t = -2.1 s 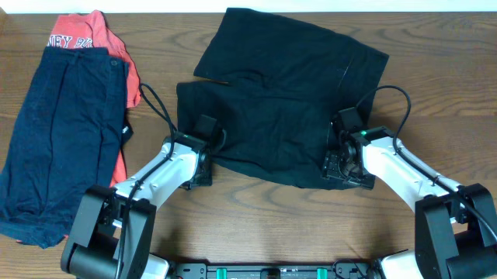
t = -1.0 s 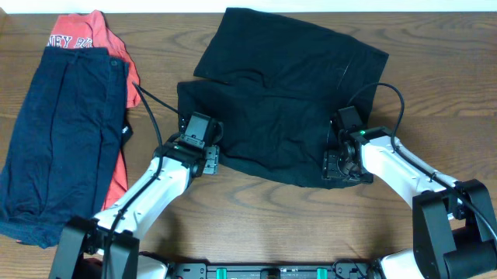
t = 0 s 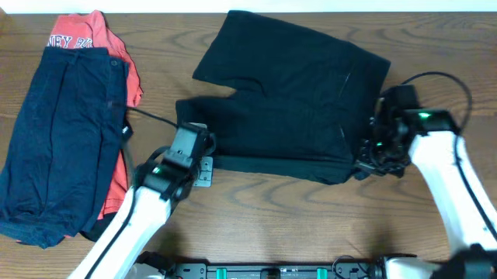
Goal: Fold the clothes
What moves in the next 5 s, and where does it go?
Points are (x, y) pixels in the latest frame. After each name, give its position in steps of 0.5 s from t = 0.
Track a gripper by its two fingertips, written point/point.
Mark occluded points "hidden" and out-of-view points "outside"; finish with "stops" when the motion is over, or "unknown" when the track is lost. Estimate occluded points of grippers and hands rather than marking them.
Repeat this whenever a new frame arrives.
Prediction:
black shorts: (289, 102) (297, 115) (300, 118) (301, 114) (303, 110) (307, 107) (308, 107) (308, 107) (308, 107) (312, 104) (320, 97)
robot's left gripper: (193, 163)/(193, 163) (182, 154)/(183, 154) (198, 109)/(199, 109) (224, 72)/(225, 72) (233, 63)/(234, 63) (205, 64)/(239, 60) (196, 49)/(235, 48) (206, 47)/(244, 51) (201, 71)/(239, 77) (201, 76)/(238, 82) (201, 79)/(237, 86)
robot's right gripper: (362, 168)/(362, 168) (371, 179)/(371, 179) (375, 154)/(375, 154) (381, 135)/(381, 135) (381, 119)/(381, 119) (388, 97)/(419, 116) (392, 88)/(427, 105) (368, 87)/(404, 100) (339, 102)/(372, 111) (357, 103)/(388, 114) (370, 80)/(404, 74)

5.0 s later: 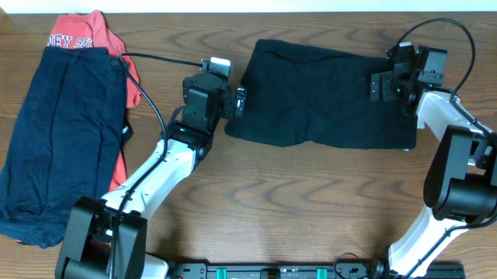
black shorts: (320, 97) (322, 97) (322, 97) (320, 93) (315, 84) (314, 84) (313, 85) (312, 86) (312, 102) (307, 131) (306, 138)
robot's left gripper: (201, 79)/(237, 86) (193, 81)/(230, 86) (170, 93)/(208, 92) (170, 93)/(208, 93) (170, 93)/(208, 93) (170, 95)/(208, 95) (170, 95)/(208, 95) (170, 95)/(208, 95) (170, 101)/(207, 101) (170, 115)/(207, 116) (193, 100)/(228, 108)
robot's right gripper: (370, 80)/(404, 74) (306, 54)/(336, 40) (270, 73)/(296, 56) (278, 65)/(279, 65) (266, 38)/(285, 26) (265, 56)/(294, 43) (280, 93)/(312, 89) (289, 109)/(321, 108) (292, 130)/(324, 126) (290, 167)/(321, 159) (298, 132)/(329, 126)

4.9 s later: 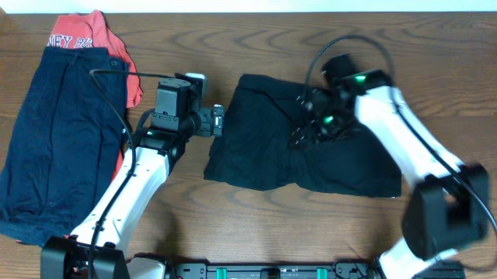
robot's left gripper: (187, 105)/(223, 110) (214, 97)/(245, 108) (230, 93)/(258, 106) (231, 97)/(245, 102) (238, 84)/(239, 85) (233, 79)/(251, 87) (232, 81)/(253, 92) (232, 87)/(253, 98) (237, 97)/(248, 102) (243, 94)/(243, 94) (241, 80)/(241, 80)
robot's right gripper: (292, 143)/(323, 137) (319, 111)/(351, 107) (320, 104)/(352, 99) (321, 102)/(354, 97) stops

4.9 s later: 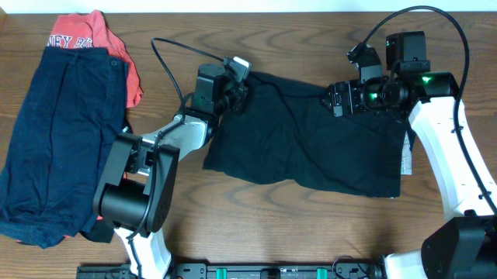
black shorts: (305, 135) (303, 133) (303, 133) (303, 133) (303, 133) (311, 127) (315, 124) stops
robot's left gripper: (242, 81)/(243, 81) (219, 73)/(238, 79) (204, 68)/(238, 76) (200, 76)/(235, 84) (199, 81)/(234, 89) (199, 84)/(234, 92) (205, 86)/(239, 94) (220, 109)/(252, 112) (231, 118)/(254, 118) (237, 118)/(250, 117) (238, 118)/(249, 117)
robot's right gripper: (321, 100)/(354, 95) (321, 100)/(354, 95) (365, 114)/(402, 125) (376, 151)/(403, 168) (382, 130)/(406, 146) (384, 112)/(409, 124) (382, 103)/(410, 114) (387, 76)/(420, 86) (380, 81)/(411, 90) (396, 85)/(431, 95) (398, 101)/(432, 113)

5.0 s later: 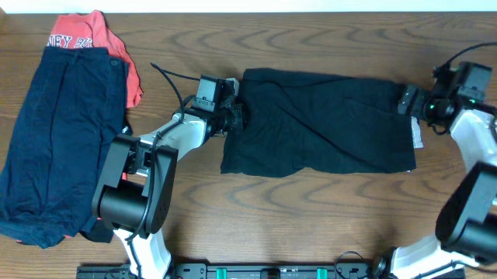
black shorts: (317, 123) (317, 123) (315, 124) (313, 125) (318, 127) (312, 126) (313, 118) (313, 113) (296, 114) (282, 120) (280, 122)
robot's right gripper: (398, 101)/(432, 113) (392, 114)/(424, 126) (395, 116)/(415, 130) (392, 129)/(393, 130) (403, 133)/(403, 133) (385, 109)/(385, 110) (373, 86)/(373, 86) (383, 78)/(383, 79) (334, 78)/(334, 78) (289, 90)/(289, 90) (279, 95)/(280, 95)

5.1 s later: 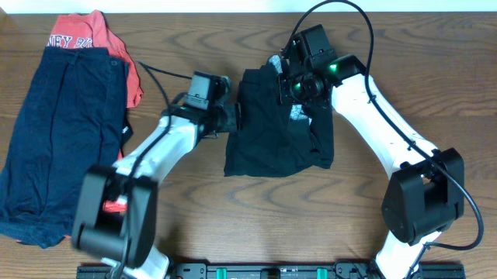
black shorts: (280, 122) (278, 126) (275, 129) (275, 129) (296, 117) (346, 89) (396, 62) (398, 54) stops
robot's left gripper: (225, 119)/(243, 117) (175, 100)/(198, 93) (155, 105)/(178, 96) stops
robot's right gripper: (279, 94)/(280, 94) (257, 100)/(272, 99) (256, 103)/(275, 99) (260, 119)/(287, 109) (263, 123)/(290, 112) (335, 81)/(366, 80) (387, 54)/(421, 56) (393, 50)/(427, 54) (402, 57)/(438, 69) (381, 93)/(410, 105) (394, 101)/(404, 106)

